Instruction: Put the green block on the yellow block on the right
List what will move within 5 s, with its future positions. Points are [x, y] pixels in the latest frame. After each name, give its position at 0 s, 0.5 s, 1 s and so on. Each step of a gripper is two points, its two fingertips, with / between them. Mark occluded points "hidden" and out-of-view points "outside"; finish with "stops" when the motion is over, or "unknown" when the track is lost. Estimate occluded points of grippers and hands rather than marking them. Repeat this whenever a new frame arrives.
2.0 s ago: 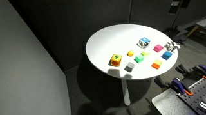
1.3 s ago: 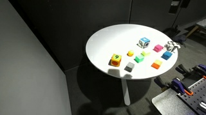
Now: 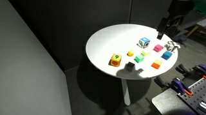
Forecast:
gripper: [171, 34]/[160, 39] [166, 35]/[155, 38] [166, 35]/[155, 38] [163, 38]/[153, 41] [160, 46]/[150, 49] [156, 51]/[147, 54] [152, 52]/[143, 56] [147, 53]/[139, 56] [146, 54]/[138, 57] [145, 55]/[136, 58] [143, 56]/[136, 58]

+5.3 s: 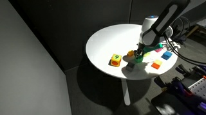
green block: [139, 59] [140, 57] [143, 53] [145, 49] [147, 47] [149, 47] [148, 47] [147, 48] stops
gripper: [142, 57]/[137, 58] [143, 56]/[138, 57] [146, 51]/[141, 53] [148, 47]/[143, 48] [151, 46]/[146, 47] [152, 45]/[147, 46] [152, 46]/[147, 46] [150, 47]/[145, 47] [151, 47]/[144, 48] [151, 46]/[142, 48] [152, 45]/[143, 47]

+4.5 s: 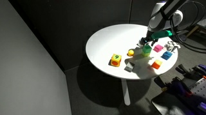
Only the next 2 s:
gripper: [152, 46]/[143, 48] [152, 45]/[143, 47] [157, 44]/[147, 47] stops

